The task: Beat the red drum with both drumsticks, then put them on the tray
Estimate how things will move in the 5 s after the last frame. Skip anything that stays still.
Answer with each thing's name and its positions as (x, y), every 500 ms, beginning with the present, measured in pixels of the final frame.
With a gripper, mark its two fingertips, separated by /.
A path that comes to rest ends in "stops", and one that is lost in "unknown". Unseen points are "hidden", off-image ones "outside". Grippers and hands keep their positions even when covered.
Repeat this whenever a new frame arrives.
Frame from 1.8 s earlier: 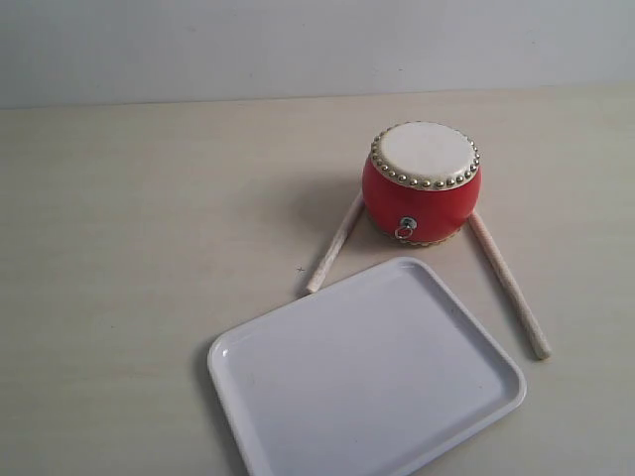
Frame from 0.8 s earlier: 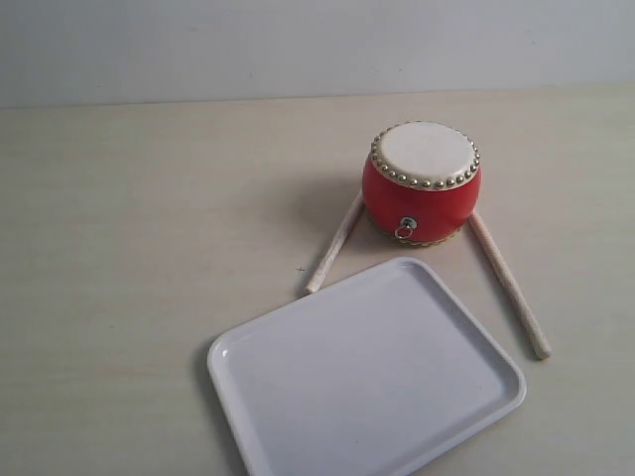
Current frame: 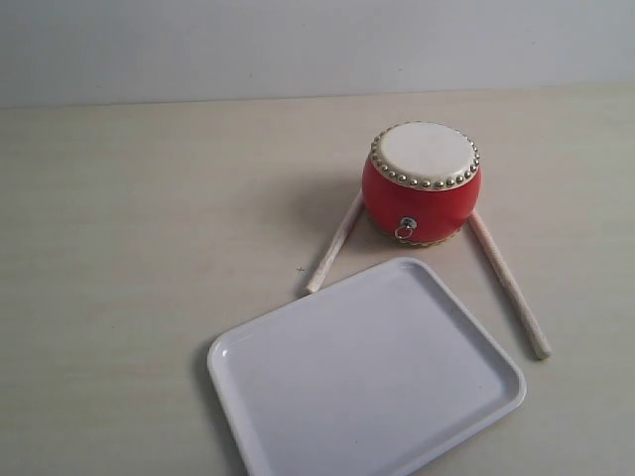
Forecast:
robot's left gripper: outside outside outside outside (122, 123)/(123, 123) (139, 114)/(140, 114) (162, 126)/(163, 126) (187, 147)/(188, 147) (177, 155)/(178, 155) (214, 209)/(232, 210) (218, 205)/(241, 207)
robot's right gripper: outside outside outside outside outside outside outside outside (582, 177)/(588, 177) (515, 245)/(558, 237) (505, 281)/(545, 273)

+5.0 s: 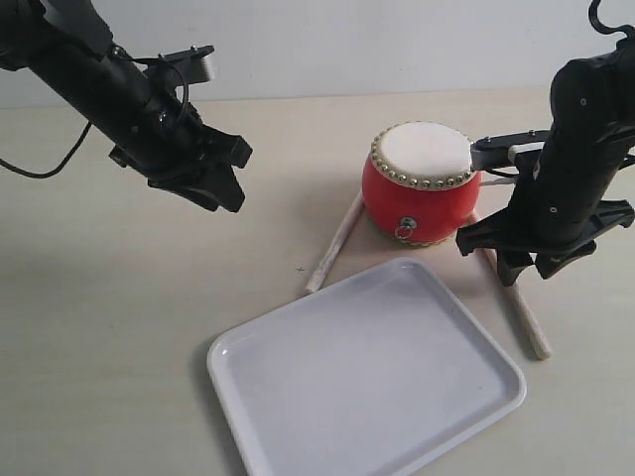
red drum: (422, 183) (422, 183) (422, 183) (420, 183) (420, 183) (420, 183) (420, 183) (420, 183) (420, 183) (446, 194) (463, 200)
wooden drumstick: (502, 272) (502, 272) (503, 272) (526, 222) (572, 197) (593, 199) (593, 195) (592, 195) (592, 190) (591, 187) (591, 171)
wooden drumstick: (345, 227) (345, 227) (345, 227) (345, 227) (345, 227) (345, 227) (345, 227) (343, 228) (337, 226) (329, 228) (295, 180)
robot's left gripper: (218, 205)/(241, 207) (217, 205)/(241, 207) (218, 200)/(242, 202) (219, 206)/(245, 212) (281, 202)/(315, 216) (298, 239)/(336, 260) (312, 233)/(349, 252) (306, 246)/(338, 264) (306, 249)/(331, 263) (309, 254)/(320, 261) (264, 214)/(277, 221)
robot's right gripper: (505, 281)/(545, 273) (502, 296)/(542, 289) (512, 317)/(538, 313) (530, 275)/(548, 272) (593, 258)/(614, 253) (607, 254)/(629, 249) (607, 255)/(629, 250) (607, 255)/(628, 249) (606, 249)/(627, 243) (605, 248)/(626, 242) (606, 239)/(627, 233)

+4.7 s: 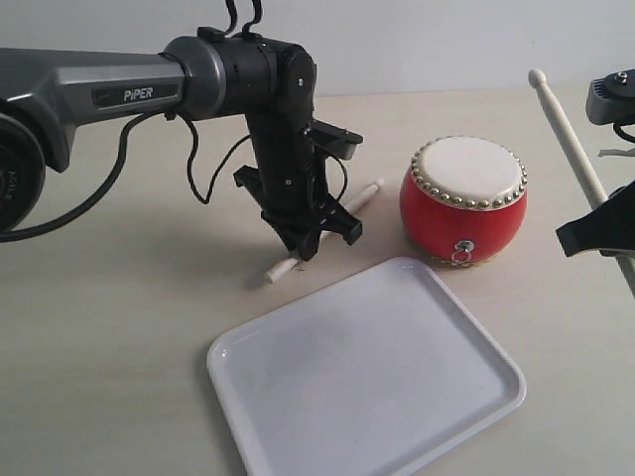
wooden drumstick: (590, 186) (591, 161) (592, 165) (588, 169) (580, 159) (573, 150) (558, 223) (585, 129) (609, 75) (575, 185) (593, 137)
wooden drumstick: (325, 230) (275, 147) (207, 121) (208, 142) (261, 169) (315, 197) (334, 190) (374, 191) (387, 214) (348, 104) (373, 158)
robot's left gripper: (297, 252)/(309, 259) (245, 166)/(259, 172) (165, 154)/(182, 161) (178, 216)/(193, 223) (297, 215)/(311, 223) (290, 225)/(304, 234) (297, 213)/(311, 222) (337, 226)/(349, 235) (344, 197)/(357, 206) (329, 188)/(342, 196) (327, 150)/(340, 158)
robot's right gripper: (604, 246)/(625, 240) (611, 220)/(632, 213) (598, 228)/(618, 227) (612, 248)/(632, 246) (609, 262)/(629, 258) (597, 203)/(618, 198) (575, 261)/(594, 258) (606, 187)/(627, 183) (590, 155)/(610, 151) (584, 170)/(604, 166) (574, 191)/(593, 187)

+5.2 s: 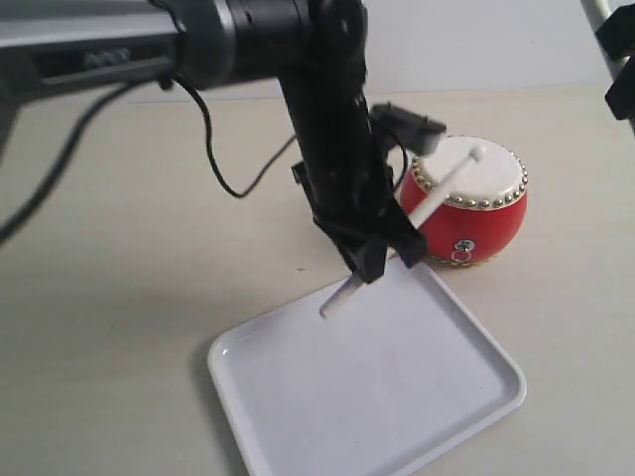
wooden drumstick: (617, 64) (568, 240) (587, 149) (600, 161) (564, 263) (568, 240) (575, 214) (548, 208) (401, 278) (340, 335) (339, 337)
wooden drumstick: (403, 232) (405, 109) (373, 167) (380, 197) (345, 85) (303, 79) (347, 121) (335, 187) (135, 313) (113, 290) (113, 290)
robot's left gripper: (362, 264)/(374, 274) (362, 167)/(377, 177) (334, 215)/(347, 224) (346, 280)/(358, 290) (305, 92)/(320, 103) (289, 173)/(303, 183) (376, 307)/(389, 317) (260, 267)/(273, 278) (111, 376)/(125, 386) (92, 354)/(107, 363) (92, 354)/(107, 363)
robot's right gripper: (614, 111)/outside (586, 282)/(605, 278) (599, 214)/(620, 210) (623, 189)/outside (574, 343)/(592, 339) (589, 286)/(608, 282) outside (569, 314)/(586, 310) (467, 257)/(460, 238) (406, 310)/(396, 293) (407, 316)/(396, 296)

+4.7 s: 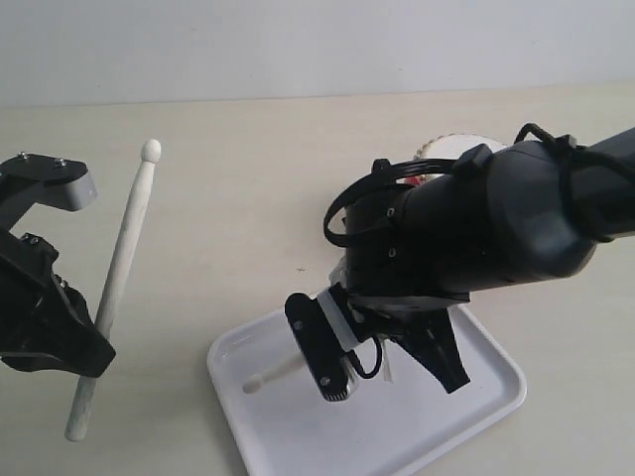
wooden drumstick: (342, 339) (337, 336) (336, 342) (341, 353) (338, 351) stops
wooden drumstick: (113, 290) (113, 290) (151, 275) (189, 255) (199, 246) (198, 206) (289, 125) (364, 214) (357, 328) (347, 357) (346, 360)
robot's left gripper: (92, 354)/(107, 363) (92, 354)/(107, 363) (148, 331)/(162, 338) (216, 350)/(227, 357) (232, 330)/(241, 338) (236, 327)/(245, 334) (223, 308)/(244, 337) (107, 202)/(108, 202) (33, 173)/(34, 173) (32, 171)/(33, 171) (27, 177)/(27, 177)
robot's right gripper: (408, 314)/(398, 298) (411, 321)/(393, 291) (420, 349)/(430, 316) (203, 256)/(269, 238) (149, 245)/(222, 225) (162, 247)/(183, 241) (235, 119)/(254, 113) (420, 279)/(424, 261) (375, 358)/(367, 340) (363, 378)/(354, 359) (381, 395)/(371, 363)

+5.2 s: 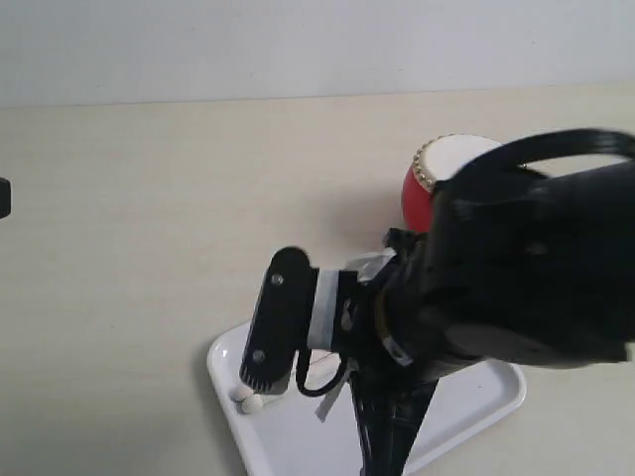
robot's left gripper: (9, 196)/(10, 196) outside outside outside outside outside outside outside outside stops
robot's right gripper: (363, 369)/(363, 366) (427, 336)/(427, 335) (458, 300)/(458, 300) (564, 220)/(564, 220) (604, 193)/(604, 193) stops

